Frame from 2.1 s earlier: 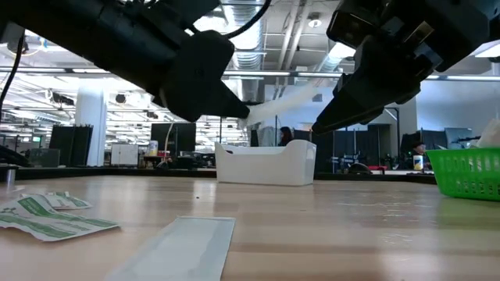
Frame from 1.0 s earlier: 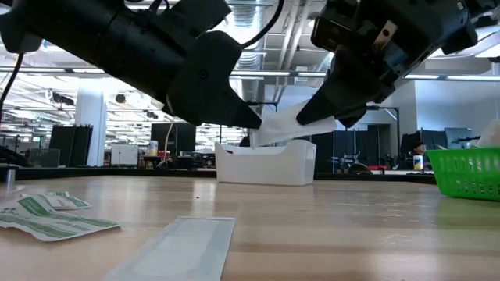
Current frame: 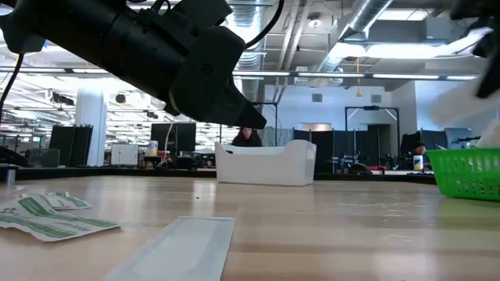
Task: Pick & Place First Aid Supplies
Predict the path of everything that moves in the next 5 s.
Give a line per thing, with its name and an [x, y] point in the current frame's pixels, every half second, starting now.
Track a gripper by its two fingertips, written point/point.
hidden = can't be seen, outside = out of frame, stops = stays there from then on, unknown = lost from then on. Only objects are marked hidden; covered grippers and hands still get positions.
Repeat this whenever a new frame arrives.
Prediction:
white paper wrapper backing: [466, 101] [487, 125] hidden hidden hidden hidden hidden hidden hidden hidden hidden
green-striped bandage wrapper: [55, 201] [55, 201] [55, 201] [55, 201] [55, 201] [55, 201] [55, 201] [149, 143] [268, 70] [334, 129] [336, 132]
robot's left gripper: [260, 116]/[266, 117] [263, 121]/[269, 121] [267, 125]/[273, 125] [277, 114]/[282, 112] [143, 122]/[144, 117] [62, 174]/[63, 171] [64, 186]/[66, 183] [75, 195]/[75, 194] [244, 46]/[244, 46] [304, 94]/[304, 94] [313, 91]/[313, 91]
robot's right gripper: [476, 95]/[476, 96] outside outside [408, 70]/[402, 78] [391, 60]/[386, 68] [395, 60]/[389, 69] [395, 60]/[389, 68] [394, 60]/[388, 69] [352, 95]/[352, 100] [335, 106]/[334, 113] [339, 111]/[337, 119]

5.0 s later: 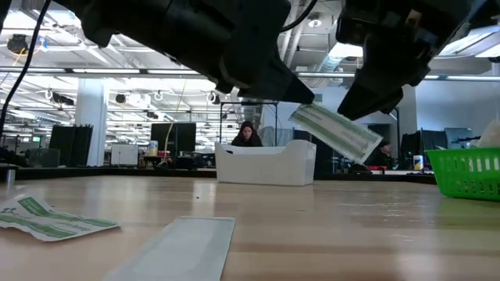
green-striped bandage wrapper: [336, 132] [348, 132] [361, 133] [394, 129] [452, 84] hidden hidden hidden hidden hidden hidden
white paper wrapper backing: [181, 252] [181, 252] [181, 252] [181, 252] [181, 252] [181, 252] [181, 252] [181, 252] [181, 252] [179, 249] [207, 210]
robot's left gripper: [313, 91]/[313, 91] [318, 78]/[318, 78] [318, 78]/[319, 78] [318, 78]/[318, 78] [318, 79]/[318, 79] [317, 80]/[318, 80] [330, 75]/[330, 75] [281, 108]/[283, 101] [224, 129]/[221, 120] [204, 197]/[198, 195] [207, 212]/[207, 212]
robot's right gripper: [339, 111]/[337, 119] [336, 108]/[334, 117] [350, 123]/[349, 123] [404, 143]/[404, 143] [483, 97]/[483, 97] outside [399, 67]/[397, 72] [393, 109]/[386, 109] [384, 85]/[377, 87] stops

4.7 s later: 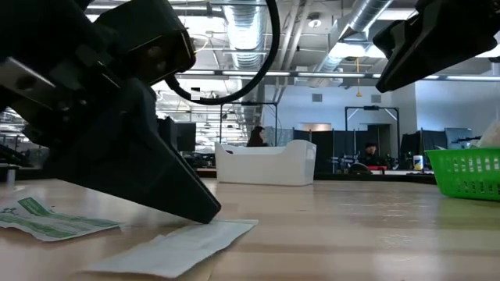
white paper wrapper backing: [178, 247] [227, 186] [281, 116] [281, 102] [286, 97] [293, 94] [299, 102] [295, 120] [302, 113] [310, 105] [357, 128]
robot's left gripper: [203, 226]/[199, 229] [236, 156]/[236, 156] [280, 95]/[280, 95] [287, 80]/[287, 80] [289, 79]/[289, 79] [291, 79]/[291, 79] [291, 78]/[292, 78] [294, 77]/[294, 77] [301, 73]/[301, 73] stops
robot's right gripper: [386, 84]/[379, 87] [370, 80]/[365, 83] [318, 94]/[317, 99] [306, 80]/[306, 86] [306, 81]/[305, 87] [304, 82]/[304, 88] [302, 85]/[302, 91] [317, 92]/[315, 96] [312, 95]/[311, 99] [312, 82]/[311, 83] [317, 94]/[317, 94]

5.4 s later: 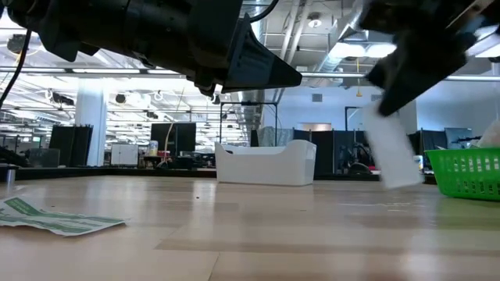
white paper wrapper backing: [391, 144] [484, 131] hidden hidden hidden hidden hidden hidden hidden hidden hidden
robot's left gripper: [301, 73]/[301, 73] [301, 73]/[301, 73] [301, 73]/[301, 73] [301, 77]/[301, 77] [307, 71]/[307, 71] [320, 79]/[323, 72] [222, 77]/[223, 59] [65, 150]/[58, 142] [39, 174]/[32, 163] [38, 186]/[33, 176] [62, 174]/[60, 169]
robot's right gripper: [373, 114]/[373, 114] [486, 85]/[486, 85] outside outside [406, 64]/[402, 68] [420, 94]/[405, 99] [420, 91]/[405, 95] [438, 88]/[421, 94] [424, 91]/[409, 96] stops

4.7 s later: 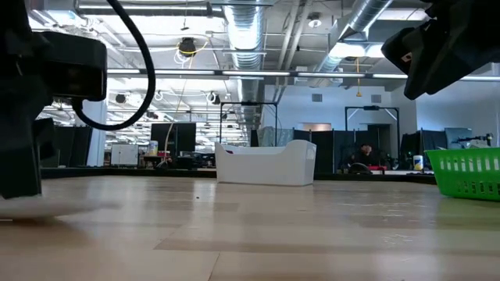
green-striped bandage wrapper: [45, 208] [33, 229] [41, 213] [194, 137] [317, 76] [347, 81] [431, 97] [491, 116] hidden hidden hidden
robot's left gripper: [37, 188]/[35, 184] [62, 187]/[58, 179] [53, 194]/[53, 194] [266, 43]/[266, 43] [293, 49]/[293, 49] [293, 51]/[294, 50] [292, 54]/[293, 54] [292, 55]/[293, 54] [293, 58]/[293, 57] [311, 32]/[314, 26] [167, 105]/[151, 87]
robot's right gripper: [423, 88]/[408, 93] [422, 88]/[407, 93] [422, 88]/[407, 93] [331, 28]/[327, 40] [313, 81]/[310, 88] [321, 87]/[320, 88] [433, 103]/[432, 103] outside [480, 123]/[479, 124] [400, 69]/[396, 74] [400, 69]/[395, 73]

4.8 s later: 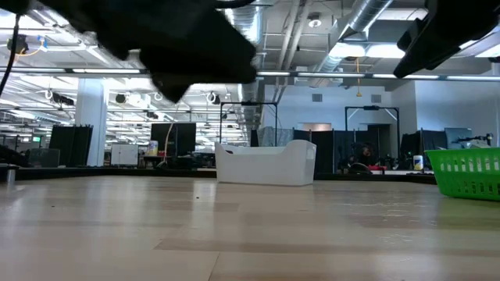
small flat first aid packet: hidden hidden hidden hidden [170, 199] [170, 199] [170, 199] [194, 174] [245, 130] hidden hidden
robot's left gripper: [267, 58]/[267, 39] outside outside [37, 201]/[36, 201] [201, 168]/[201, 169] [200, 171]/[198, 175] [181, 183]/[176, 189] [183, 184]/[183, 184] [262, 113]/[262, 113] [261, 130]/[264, 129] [264, 131]/[268, 129]
robot's right gripper: [399, 69]/[395, 73] [400, 69]/[395, 73] [400, 69]/[395, 73] [398, 66]/[394, 71] [386, 70]/[383, 75] [386, 70]/[383, 75] [386, 70]/[383, 75] [386, 70]/[383, 75] [379, 70]/[377, 74] [376, 72]/[373, 75] [384, 66]/[381, 69]

